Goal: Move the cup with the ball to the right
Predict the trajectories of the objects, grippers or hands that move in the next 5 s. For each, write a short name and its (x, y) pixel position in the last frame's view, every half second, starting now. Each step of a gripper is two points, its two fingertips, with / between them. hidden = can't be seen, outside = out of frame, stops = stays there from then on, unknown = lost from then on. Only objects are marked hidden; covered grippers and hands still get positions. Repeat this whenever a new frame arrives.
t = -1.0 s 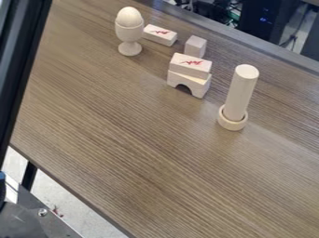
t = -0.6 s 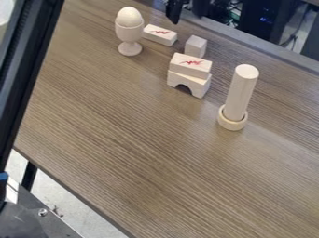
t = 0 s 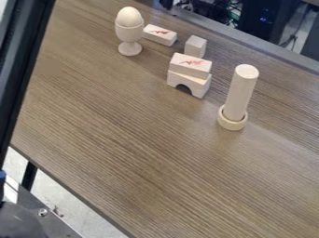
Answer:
wooden egg cup with ball: (130, 30) (130, 30) (130, 30) (129, 30) (129, 30) (128, 30) (137, 24) (188, 4) (267, 0) (270, 21) (272, 42)
black robot gripper: (167, 9)/(191, 2) outside outside (127, 6)/(151, 2) (123, 17)/(147, 10) (118, 29)/(142, 18) (126, 24)/(151, 12) outside outside outside outside

